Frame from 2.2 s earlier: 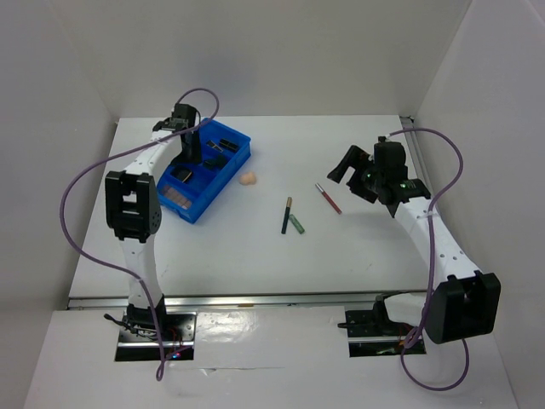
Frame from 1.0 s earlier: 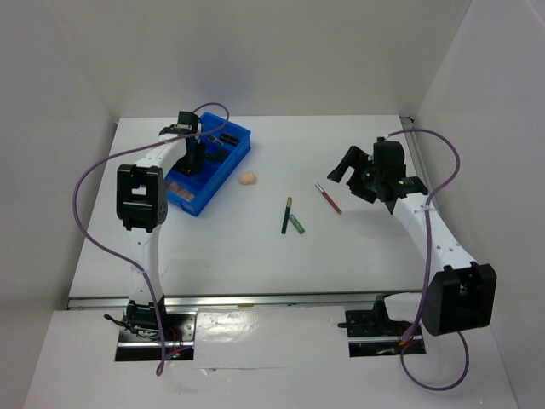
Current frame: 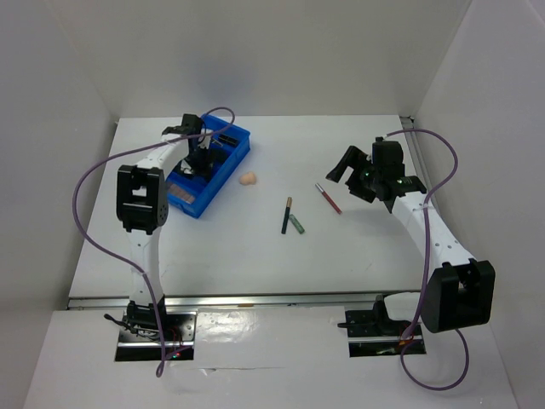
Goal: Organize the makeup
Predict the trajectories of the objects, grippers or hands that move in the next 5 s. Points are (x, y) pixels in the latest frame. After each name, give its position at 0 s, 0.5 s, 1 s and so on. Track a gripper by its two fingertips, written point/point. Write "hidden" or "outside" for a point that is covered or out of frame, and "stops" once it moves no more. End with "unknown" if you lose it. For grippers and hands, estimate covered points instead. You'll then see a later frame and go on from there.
robot's left gripper: (190, 179)/(207, 181) (173, 162)/(193, 163) (173, 166)/(192, 168) (179, 169)/(195, 169) (177, 152)/(190, 149) (174, 166)/(194, 168) (176, 164)/(197, 168) (180, 164)/(200, 168) (188, 168)/(208, 171) (176, 158)/(196, 159) (156, 151)/(180, 150)

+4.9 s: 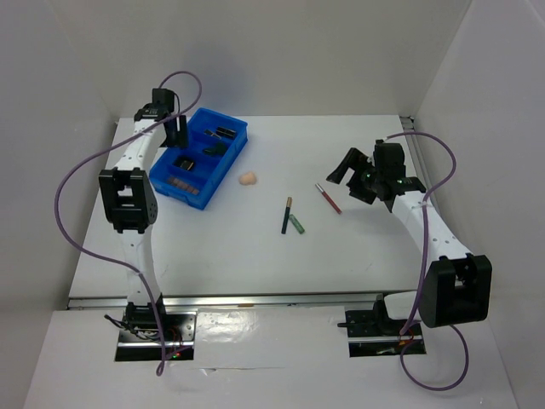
blue divided tray: (200, 158) (203, 159) (204, 159) (209, 158) stops
black square compact: (184, 163) (189, 165) (190, 168) (195, 167) stops
eyeshadow palette: (183, 186) (191, 187) (211, 187) stops
robot's left gripper: (156, 148)/(180, 147) (167, 168)/(181, 167) (178, 172)/(180, 172) (180, 171)/(183, 172) (184, 164)/(185, 164) (175, 159)/(195, 160) (182, 152)/(202, 153) (191, 163)/(212, 164) (192, 168)/(212, 169) stops
robot's right gripper: (328, 178)/(350, 192) (328, 178)/(350, 192) (328, 178)/(349, 192) (327, 178)/(348, 192) (327, 164)/(348, 178) (331, 153)/(351, 169) stops

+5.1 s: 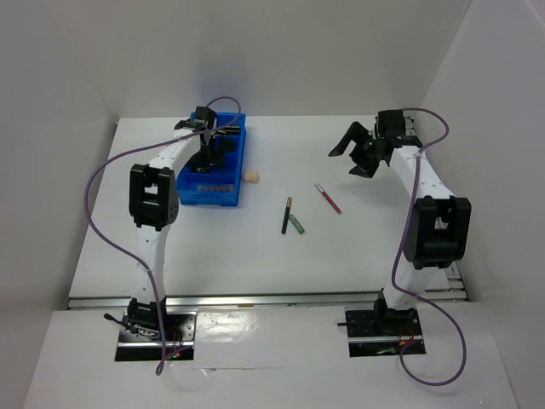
black square compact: (199, 168) (199, 168) (199, 168) (199, 168) (199, 167) (201, 166) (207, 166) (212, 165) (215, 165) (211, 165) (205, 158)
robot's left gripper: (192, 168)/(216, 169) (191, 170)/(214, 171) (203, 167)/(223, 169) (199, 170)/(222, 170) (187, 170)/(211, 171) (193, 172)/(215, 174) (204, 171)/(226, 172) (201, 176)/(224, 177) (205, 176)/(223, 177) (202, 175)/(221, 176) (200, 158)/(219, 158)

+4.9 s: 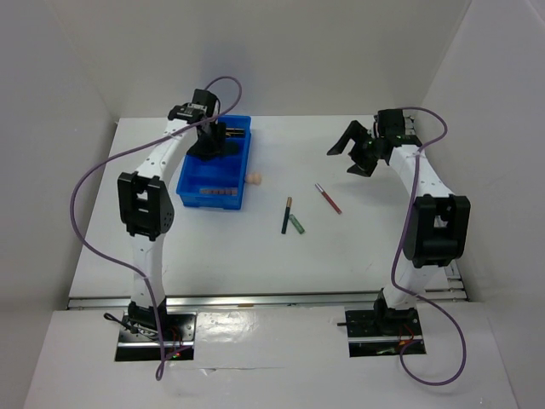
blue divided tray: (215, 162) (215, 162) (215, 162) (215, 162) (214, 162) (207, 172) stops
black square compact: (205, 153) (203, 178) (213, 189) (214, 189) (213, 190) (200, 201) (197, 201) hidden hidden (197, 201) (197, 201)
eyeshadow palette: (218, 192) (218, 192) (218, 192) (218, 192) (217, 192) (203, 203) (199, 203) hidden hidden (199, 203) (199, 203)
beige makeup sponge: (253, 178) (253, 178) (253, 178) (253, 178) (253, 178) (253, 177) (253, 177) (253, 177) (253, 177) hidden (213, 151)
robot's left gripper: (201, 157)/(220, 157) (195, 186)/(215, 186) (198, 177)/(224, 178) (225, 157)/(250, 158) (233, 170)/(255, 170) (210, 184)/(230, 187) (244, 147)/(268, 151) (253, 165)/(273, 170) (251, 173)/(263, 176) (264, 168)/(264, 168) (223, 133)/(223, 133)
robot's right gripper: (329, 153)/(348, 170) (330, 152)/(349, 168) (330, 151)/(350, 167) (332, 152)/(352, 168) (336, 154)/(357, 170) (338, 156)/(358, 172) (337, 159)/(358, 175) (344, 163)/(366, 179) (345, 170)/(367, 186) stops

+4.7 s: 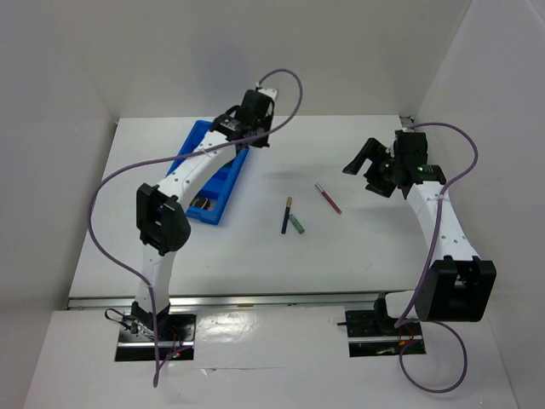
beige makeup sponge: hidden (213, 151) hidden hidden (221, 163) (221, 163) hidden (221, 163) stops
dark pencil with gold cap: (286, 216) (286, 216) (286, 216) (286, 216) (286, 216) (281, 209) (261, 183) (220, 171) (205, 175) (201, 176) (203, 184)
robot's left gripper: (261, 140)/(261, 140) (216, 146)/(216, 146) (204, 157)/(225, 156) (267, 164)/(287, 168) (274, 205)/(294, 207) (282, 206)/(293, 207) (278, 195)/(280, 195) (213, 155)/(215, 154) (196, 171)/(197, 169) (189, 170)/(190, 168) (184, 181)/(194, 163)

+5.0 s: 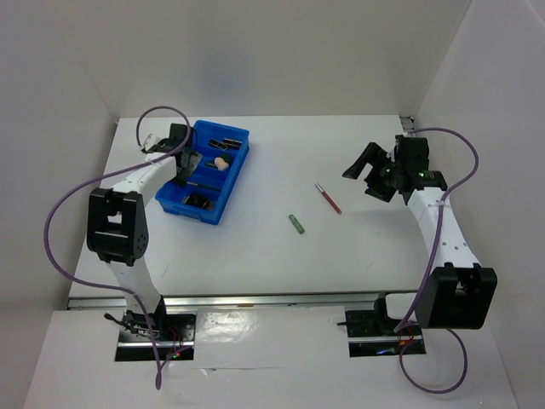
small green tube: (296, 224) (296, 224) (296, 224) (293, 219) (269, 186) hidden hidden (230, 146) stops
robot's left gripper: (185, 180)/(195, 163) (247, 152)/(264, 146) (189, 150)/(208, 141) (138, 143)/(156, 130) (133, 145)/(152, 132) (134, 153)/(153, 141) (139, 161)/(158, 148) (141, 166)/(160, 154) (147, 164)/(165, 154) (162, 165)/(179, 156) (163, 166)/(181, 157)
robot's right gripper: (344, 174)/(366, 190) (337, 178)/(357, 189) (279, 222)/(303, 214) (291, 230)/(305, 225) (267, 193)/(271, 191) (233, 144)/(237, 143) (220, 135)/(225, 133) (214, 136)/(235, 127) (259, 115)/(260, 114) (317, 183)/(338, 184) (317, 197)/(327, 197)

